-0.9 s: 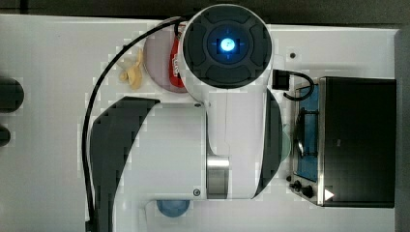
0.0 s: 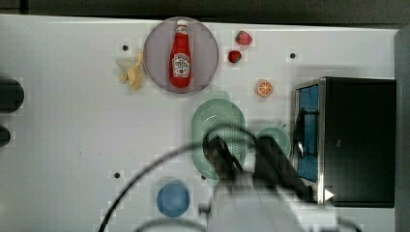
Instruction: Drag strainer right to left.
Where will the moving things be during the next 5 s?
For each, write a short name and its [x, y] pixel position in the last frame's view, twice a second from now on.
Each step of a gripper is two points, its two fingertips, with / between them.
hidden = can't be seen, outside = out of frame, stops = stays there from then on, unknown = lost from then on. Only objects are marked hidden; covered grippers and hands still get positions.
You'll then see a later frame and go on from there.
green oval strainer: [218, 138] [218, 138] [218, 138] [218, 138] [209, 138] [193, 135] [169, 139] [155, 137] [133, 135] [118, 131] [98, 129]
gripper: [248, 195]/[220, 152] [221, 162]/[203, 136] [214, 147]/[206, 120] [206, 143]/[203, 117] [191, 154]/[189, 129] [172, 148]/[170, 122] [146, 153]/[145, 126] [133, 146]/[134, 120] [112, 143]/[114, 117] [96, 139]/[97, 113] [81, 135]/[83, 109]

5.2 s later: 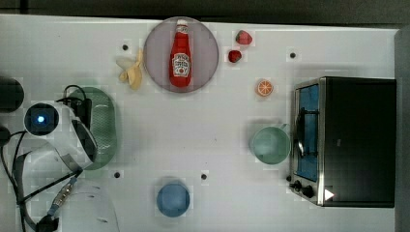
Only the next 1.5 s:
green oval strainer: [90, 128] [83, 135] hidden hidden
gripper: [75, 136]/[76, 110] [70, 151]/[71, 125] [69, 156]/[62, 126] [106, 147]/[80, 108]

